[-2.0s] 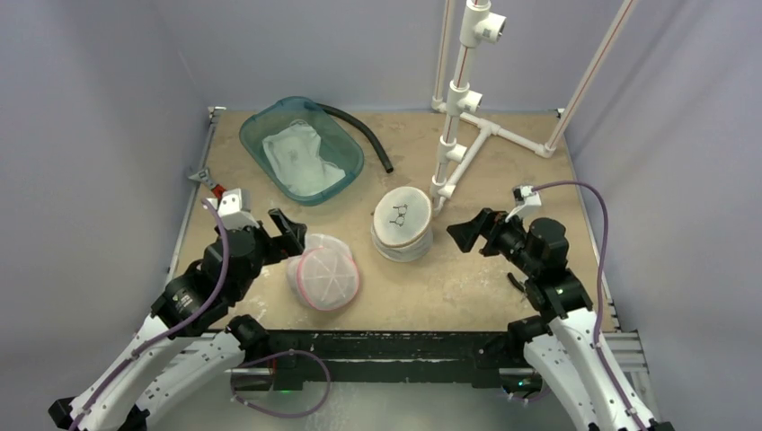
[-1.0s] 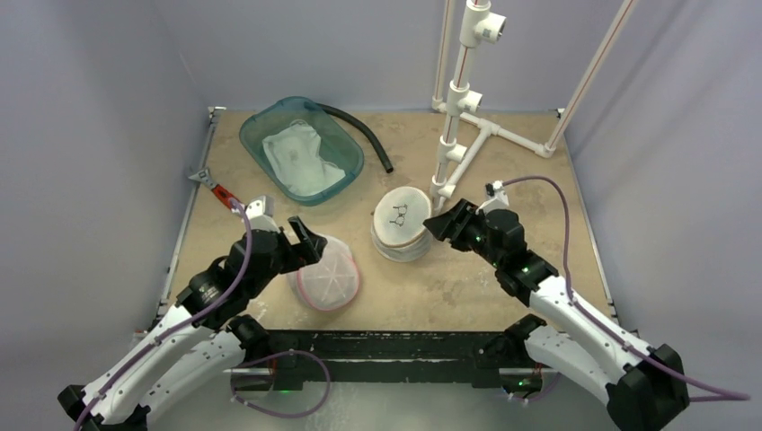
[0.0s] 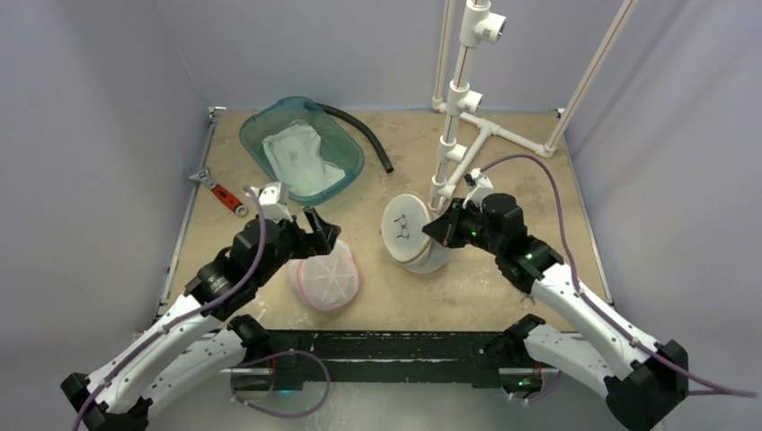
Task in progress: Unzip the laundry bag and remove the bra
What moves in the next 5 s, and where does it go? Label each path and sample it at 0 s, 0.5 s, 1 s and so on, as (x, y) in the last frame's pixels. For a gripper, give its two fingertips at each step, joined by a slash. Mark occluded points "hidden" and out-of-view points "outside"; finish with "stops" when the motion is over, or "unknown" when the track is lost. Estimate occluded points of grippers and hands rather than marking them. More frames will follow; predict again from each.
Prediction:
white mesh laundry bag with bra logo: (416, 233) (411, 264) (408, 277) (402, 275) (399, 255) (384, 238) (390, 242) (382, 249) (383, 253) (382, 254) (397, 251)
robot's left gripper: (307, 230)/(339, 228) (365, 226)/(387, 244) (381, 245)/(387, 264) (386, 269)/(386, 270) (381, 247)/(382, 247) (369, 230)/(370, 229) (382, 236)/(383, 236) (367, 246)/(368, 246) (370, 254)/(371, 253) (365, 257)/(374, 248) (369, 266)/(380, 253)
robot's right gripper: (425, 228)/(425, 228) (426, 257)/(426, 257) (428, 273)/(428, 273) (424, 270)/(424, 270) (432, 251)/(447, 237) (435, 253)/(445, 249) (427, 246)/(434, 249) (419, 254)/(428, 260) (409, 254)/(416, 258) (408, 253)/(408, 253) (417, 249)/(417, 249)

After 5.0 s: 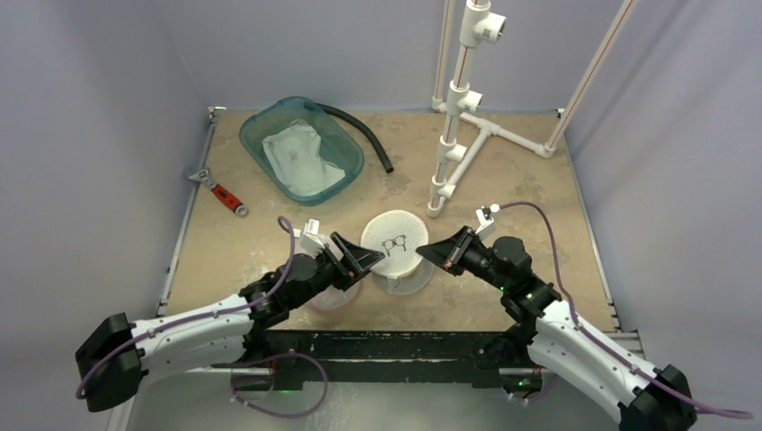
white mesh laundry bag with bra logo: (398, 251) (400, 250) (400, 250) (405, 252) (408, 254) (406, 253) (403, 252) (400, 252) (385, 249) (380, 242) (376, 237)
robot's left gripper: (371, 267)/(382, 254) (383, 269)/(388, 263) (377, 267)/(391, 256) (335, 225)/(363, 236) (369, 259)/(391, 260) (385, 273)/(394, 263) (394, 270)/(401, 261) (398, 261)/(399, 260) (380, 237)/(381, 236) stops
robot's right gripper: (418, 249)/(418, 249) (420, 246)/(420, 246) (419, 246)/(419, 246) (425, 245)/(425, 245) (429, 247)/(429, 247) (427, 247)/(427, 247) (426, 243)/(426, 243) (426, 239)/(433, 243) (422, 242)/(434, 238) (399, 257)/(411, 253) (395, 254)/(403, 252)

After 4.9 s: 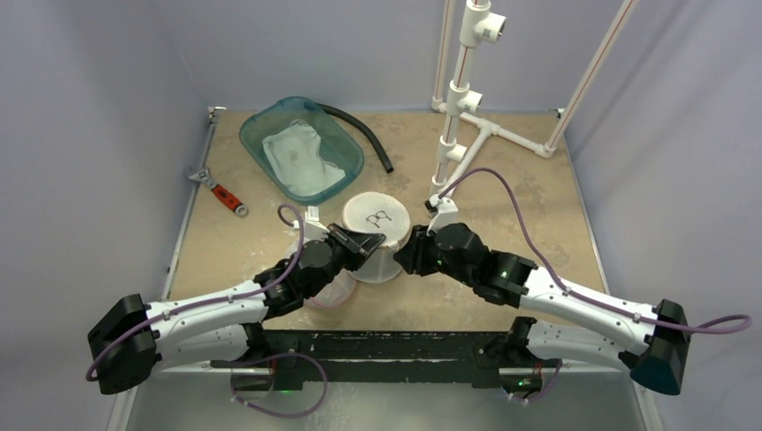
white mesh laundry bag with bra logo: (376, 237) (376, 237) (374, 237) (378, 242) (379, 245) (379, 245) (379, 245) (379, 246) (383, 248) (391, 256) (404, 256)
robot's left gripper: (382, 236)/(383, 235) (382, 236)/(382, 235) (380, 237)/(380, 236) (384, 246)/(385, 245) (382, 248)/(383, 247) (382, 249)/(383, 248) (382, 249)/(383, 249) (382, 250)/(383, 249) (384, 254)/(385, 254) (393, 268)/(394, 268) (389, 262)/(407, 263)
robot's right gripper: (395, 254)/(403, 252) (393, 250)/(399, 249) (398, 251)/(398, 251) (409, 248)/(409, 248) (406, 254)/(416, 251) (396, 262)/(407, 258) (397, 263)/(404, 260) (401, 262)/(401, 262) (414, 263)/(414, 263) (430, 261)/(430, 261) (445, 253)/(445, 253)

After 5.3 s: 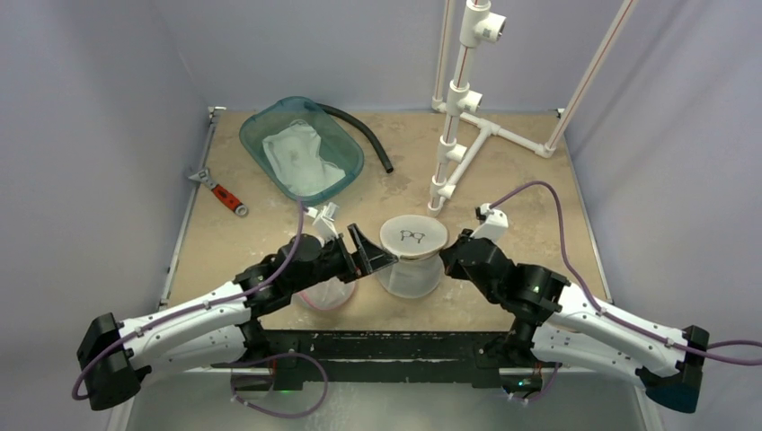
white mesh laundry bag with bra logo: (412, 256) (411, 256) (411, 256) (402, 248) (393, 242) (388, 244) (384, 246) (384, 247) (390, 249) (385, 253) (394, 251)
robot's left gripper: (378, 266)/(396, 259) (391, 279)/(408, 264) (405, 265)/(414, 254) (404, 251)/(405, 250) (386, 246)/(387, 246) (381, 244)/(382, 244) (381, 252)/(382, 252) (380, 252)/(381, 252) (379, 259)/(379, 260) (372, 265)/(373, 266) (370, 255)/(376, 267)
robot's right gripper: (443, 251)/(443, 251) (437, 253)/(437, 253) (438, 255)/(438, 255) (434, 257)/(434, 257) (427, 254)/(427, 254) (432, 251)/(432, 251) (431, 253)/(431, 253) (414, 256)/(435, 248) (418, 257)/(436, 250) (417, 253)/(430, 249) (416, 251)/(416, 251)

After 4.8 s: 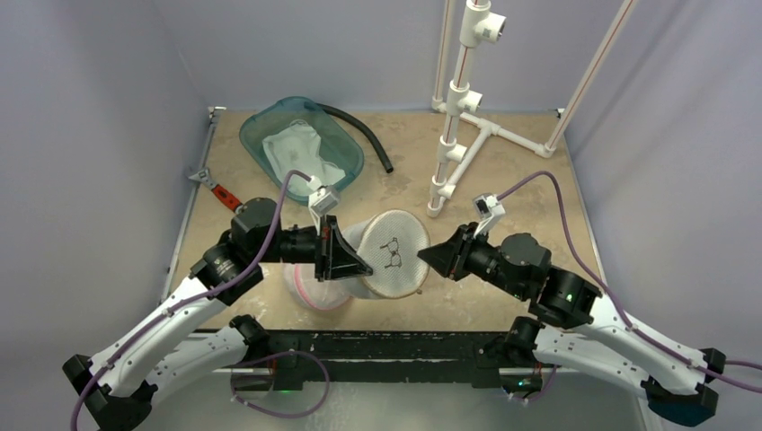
white mesh laundry bag with bra logo: (383, 255) (405, 247) (407, 249) (410, 249) (411, 250) (394, 253) (388, 240) (389, 240) (389, 239) (386, 242) (382, 247)
robot's left gripper: (372, 268)/(373, 269) (353, 244)/(371, 248) (351, 263)/(360, 249) (387, 272)/(395, 261) (397, 259)/(399, 254) (385, 244)/(386, 243) (379, 240)/(380, 239) (383, 239)/(384, 238) (383, 238)/(384, 238) (382, 238)/(382, 238) (372, 243)/(373, 242)
robot's right gripper: (418, 252)/(421, 251) (419, 243)/(419, 243) (423, 245)/(423, 245) (426, 245)/(426, 245) (428, 248)/(428, 248) (419, 251)/(430, 251) (404, 267)/(415, 264) (394, 268)/(406, 264) (393, 261)/(400, 260) (401, 260)/(401, 260) (411, 263)/(411, 263)

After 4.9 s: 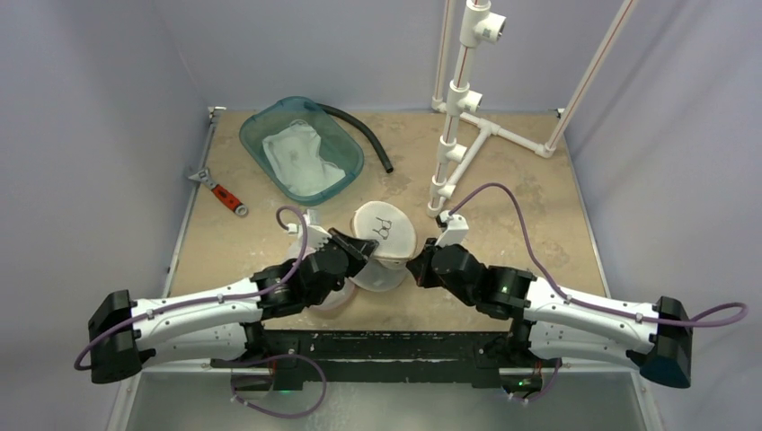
white mesh laundry bag with bra logo: (382, 246) (381, 248) (391, 250) (395, 251) (392, 249) (387, 246) (384, 244) (393, 250) (399, 255) stops
robot's left gripper: (374, 241)/(375, 240) (364, 248)/(365, 248) (358, 260)/(375, 245) (393, 270)/(408, 253) (403, 253)/(404, 252) (370, 247)/(370, 246) (359, 246)/(364, 240) (345, 233)/(357, 215) (389, 267)/(407, 249) (396, 257)/(414, 238) (405, 259)/(422, 241)
robot's right gripper: (410, 262)/(410, 262) (411, 261)/(411, 261) (423, 254)/(423, 254) (421, 255)/(421, 255) (424, 258)/(424, 258) (417, 254)/(417, 254) (419, 256)/(419, 256) (425, 254)/(425, 254) stops

